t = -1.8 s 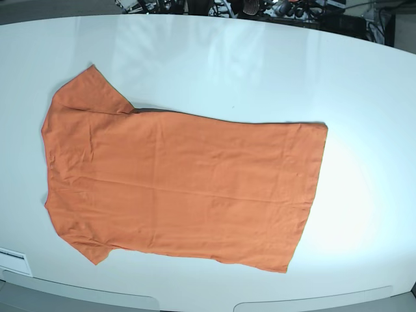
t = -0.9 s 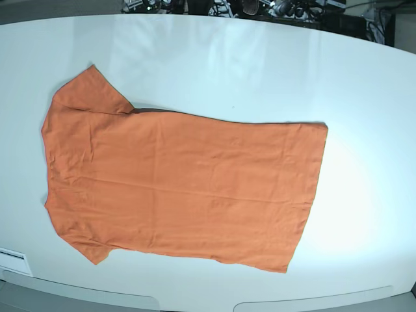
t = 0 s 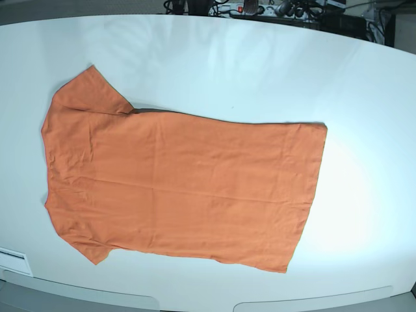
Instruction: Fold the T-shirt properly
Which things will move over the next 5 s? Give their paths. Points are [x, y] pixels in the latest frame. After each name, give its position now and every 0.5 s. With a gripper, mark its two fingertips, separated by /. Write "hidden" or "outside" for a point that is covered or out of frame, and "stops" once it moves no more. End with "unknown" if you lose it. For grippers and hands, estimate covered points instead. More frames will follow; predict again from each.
orange T-shirt: [177, 180] [177, 180] [177, 180] [177, 180] [177, 180] [176, 181] [177, 182] [177, 171] [176, 151] [175, 131] [174, 122]
left gripper: outside [81, 20]/[84, 19] [94, 51]/[97, 49] [109, 70]/[112, 67] [104, 72]/[109, 66] [91, 77]/[97, 65] [83, 91]/[88, 83] [76, 86]/[78, 84] [65, 68]/[68, 67] [55, 53]/[58, 52] [53, 63]/[55, 62]
right gripper: outside [301, 39]/[299, 35] [315, 77]/[313, 73] [322, 119]/[319, 98] [314, 134]/[310, 111] [302, 141]/[300, 131] [297, 144]/[296, 139] [299, 121]/[297, 115] [304, 99]/[302, 92] [309, 88]/[307, 83] [307, 89]/[306, 84]

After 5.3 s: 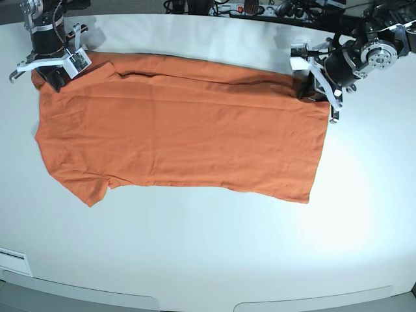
orange T-shirt: [174, 126] [174, 127] [173, 132] [173, 133] [173, 133] [172, 137] [168, 101] [157, 84] [156, 81] stops
left gripper: [57, 92]/[60, 90] [58, 104]/[61, 102] [57, 107]/[60, 105] [38, 122]/[57, 108] [57, 98]/[70, 95] [53, 99]/[60, 97] [49, 67]/[56, 65] [44, 51]/[51, 50] [42, 59]/[51, 55] [41, 64]/[51, 60] [40, 67]/[50, 62]
right gripper: [300, 99]/[298, 96] [297, 108]/[295, 103] [298, 131]/[295, 126] [302, 139]/[298, 133] [288, 133]/[285, 128] [270, 127]/[268, 121] [267, 82]/[265, 77] [266, 65]/[265, 60] [269, 79]/[267, 74] [283, 110]/[281, 105] [304, 149]/[301, 144]

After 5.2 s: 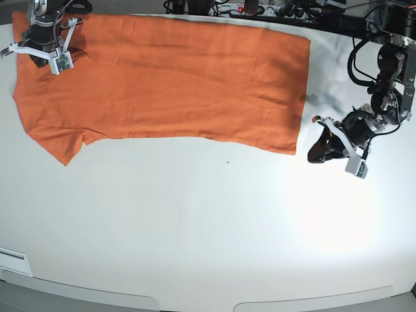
orange T-shirt: [155, 81] [155, 81] [155, 81] [155, 81] [155, 81] [155, 82] [155, 81] [155, 81] [155, 80] [157, 88] [158, 108]
left gripper: [40, 68]/[49, 63] [42, 67]/[50, 63] [42, 67]/[51, 63] [43, 68]/[51, 63] [43, 69]/[51, 64] [40, 110]/[56, 104] [42, 158]/[57, 150] [49, 175]/[53, 166] [58, 166]/[63, 160] [65, 169]/[69, 163] [62, 184]/[66, 176]
right gripper: [311, 162]/[308, 157] [310, 148]/[307, 142] [296, 151]/[293, 144] [280, 154]/[277, 147] [274, 156]/[271, 150] [276, 154]/[273, 149] [276, 150]/[273, 144] [274, 148]/[272, 142] [274, 148]/[272, 142] [278, 159]/[276, 153] [279, 181]/[276, 175]

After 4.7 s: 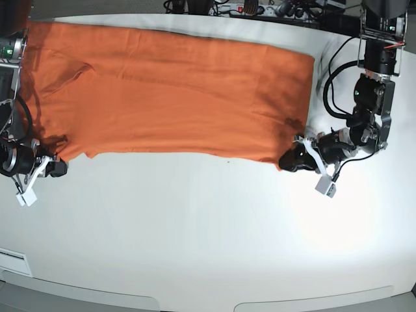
orange T-shirt: [159, 94] [157, 120] [158, 111] [160, 101] [159, 97] [157, 96] [155, 95] [153, 94] [153, 94] [153, 94] [150, 97]
left gripper: [62, 175]/[66, 168] [62, 191]/[66, 184] [62, 170]/[66, 165] [51, 150]/[55, 145] [54, 137]/[57, 132] [56, 133]/[59, 127] [58, 129]/[61, 122] [52, 134]/[55, 128] [48, 138]/[51, 133] [64, 120]/[68, 115] [62, 118]/[66, 114]
right gripper: [281, 168]/[279, 162] [277, 191]/[274, 186] [278, 165]/[276, 160] [290, 150]/[287, 144] [288, 135]/[286, 129] [286, 122]/[283, 116] [284, 108]/[281, 102] [284, 101]/[282, 96] [297, 114]/[294, 108] [318, 140]/[316, 134] [322, 122]/[319, 116]

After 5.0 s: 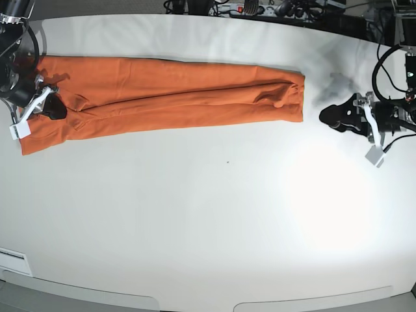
orange T-shirt: [150, 97] [140, 102] [139, 102] [138, 101] [138, 101] [138, 101] [139, 101] [139, 101] [142, 101] [151, 102] [158, 103]
left gripper: [62, 118]/[66, 114] [49, 125]/[53, 122] [50, 122]/[55, 119] [51, 122]/[55, 118] [51, 122]/[55, 118] [51, 122]/[55, 118] [51, 122]/[56, 118] [54, 121]/[58, 118] [55, 120]/[60, 116] [59, 116]/[63, 113] [57, 120]/[62, 116]
right gripper: [322, 122]/[319, 116] [306, 101]/[304, 96] [280, 107]/[278, 102] [266, 111]/[264, 105] [265, 108]/[262, 102] [274, 102]/[271, 96] [278, 112]/[276, 106] [258, 108]/[256, 102] [252, 109]/[250, 104] [268, 111]/[266, 105] [278, 111]/[276, 105]

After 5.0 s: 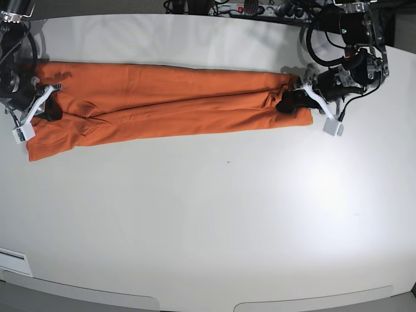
orange T-shirt: [158, 103] [159, 104] [157, 103] [142, 104] [127, 105] [119, 107] [117, 108] [114, 109] [115, 113] stops
left gripper: [57, 120]/[62, 116] [61, 126]/[66, 123] [61, 125]/[66, 122] [62, 125]/[66, 122] [62, 125]/[66, 122] [60, 129]/[64, 126] [56, 136]/[61, 133] [53, 143]/[57, 139] [22, 134]/[27, 128] [40, 127]/[46, 119] [58, 127]/[63, 122]
right gripper: [278, 111]/[276, 105] [274, 104]/[272, 98] [267, 103]/[265, 98] [230, 106]/[227, 100] [191, 114]/[188, 108] [174, 118]/[171, 113] [172, 117]/[169, 112] [170, 116]/[168, 111] [181, 121]/[178, 116] stops

